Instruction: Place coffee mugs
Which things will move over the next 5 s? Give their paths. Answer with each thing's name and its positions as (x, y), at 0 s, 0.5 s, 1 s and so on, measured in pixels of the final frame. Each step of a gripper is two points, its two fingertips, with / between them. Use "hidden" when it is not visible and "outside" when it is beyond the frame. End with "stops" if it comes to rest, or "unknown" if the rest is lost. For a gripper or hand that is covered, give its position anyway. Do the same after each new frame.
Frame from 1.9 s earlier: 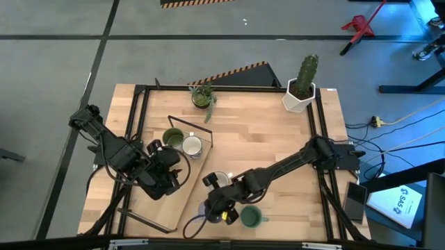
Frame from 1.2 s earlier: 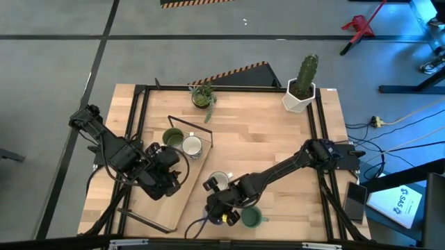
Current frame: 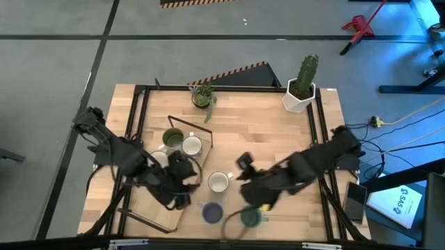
white mug: (219, 182) (219, 182) (217, 180) (215, 178) (216, 177) (213, 181) (188, 193) (161, 200) (150, 198) (147, 198) (145, 199)
robot's left gripper: (198, 175)/(200, 185) (216, 181)/(216, 191) (217, 185)/(215, 194) (212, 185)/(211, 193) (215, 187)/(215, 187) (218, 186)/(218, 186) (188, 207)/(188, 207) (166, 212)/(166, 212) (159, 205)/(159, 205) (153, 203)/(153, 203) (152, 202)/(153, 203)
robot's right gripper: (241, 185)/(237, 179) (273, 175)/(271, 168) (275, 180)/(273, 173) stops

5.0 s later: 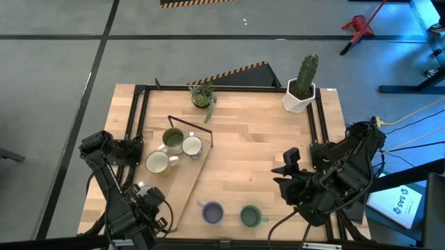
robot's left gripper: (152, 202)/(153, 203) (153, 201)/(155, 202) (154, 202)/(155, 204) (169, 208)/(170, 210) (202, 203)/(202, 206) (219, 191)/(220, 193) (229, 199)/(230, 206) (224, 198)/(224, 207) (215, 197)/(214, 205) (213, 201)/(212, 205) (213, 204)/(213, 204)
robot's right gripper: (274, 178)/(272, 172) (274, 179)/(272, 172) (270, 184)/(268, 177) (268, 189)/(266, 179) (273, 202)/(268, 190) (279, 210)/(275, 197) (281, 212)/(278, 198) (290, 217)/(287, 203) (291, 217)/(289, 203) (291, 214)/(290, 200) (292, 213)/(290, 199)

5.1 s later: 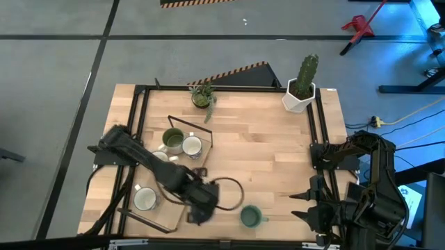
robot's left gripper: (207, 199)/(207, 200) (185, 178)/(185, 179) (182, 175)/(182, 176) (189, 170)/(189, 171) (187, 167)/(186, 169) (190, 165)/(189, 171) (192, 167)/(192, 174) (209, 176)/(209, 184) (208, 187)/(208, 196) (211, 186)/(210, 194) (211, 184)/(211, 193)
robot's right gripper: (292, 212)/(290, 198) (285, 205)/(285, 191) (285, 204)/(284, 191) (285, 205)/(284, 191) (286, 204)/(285, 191) (287, 205)/(286, 192) (285, 207)/(284, 194) (266, 209)/(266, 197) (263, 215)/(261, 204) (268, 228)/(266, 217) (267, 221)/(265, 211)

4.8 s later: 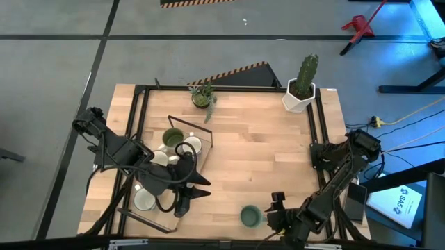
teal mug: (252, 216) (250, 215) (235, 210) (229, 211) (229, 212) (228, 214) (227, 216) (223, 217) (202, 214) (182, 211) (173, 209)
robot's left gripper: (211, 185)/(211, 193) (211, 184)/(211, 193) (210, 184)/(210, 192) (215, 186)/(216, 195) (229, 198)/(230, 205) (231, 200)/(232, 206) (229, 205)/(229, 206) (225, 212)/(226, 212) (189, 210)/(189, 210) (171, 203)/(171, 203) (167, 204)/(168, 205)
robot's right gripper: (267, 224)/(265, 213) (260, 218)/(259, 207) (242, 205)/(241, 194) (240, 208)/(237, 197) (260, 213)/(257, 202) (272, 218)/(270, 206) (272, 218)/(270, 206) (272, 218)/(270, 206) (274, 215)/(272, 203) stops

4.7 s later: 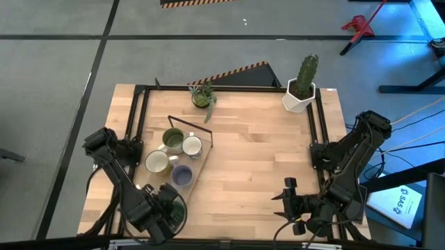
robot's left gripper: (170, 204)/(170, 205) (166, 202)/(166, 203) (166, 201)/(166, 202) (166, 198)/(169, 201) (167, 196)/(170, 200) (174, 178)/(176, 184) (158, 154)/(157, 160) (148, 160)/(144, 165) (133, 163)/(126, 167) (136, 178)/(130, 182) (142, 180)/(137, 184)
robot's right gripper: (274, 213)/(272, 201) (274, 212)/(273, 200) (274, 212)/(273, 200) (274, 212)/(272, 200) (274, 212)/(272, 200) (297, 199)/(293, 186) (327, 162)/(323, 148) (329, 149)/(326, 135) (320, 147)/(318, 134) (305, 163)/(303, 151) (300, 166)/(299, 155)

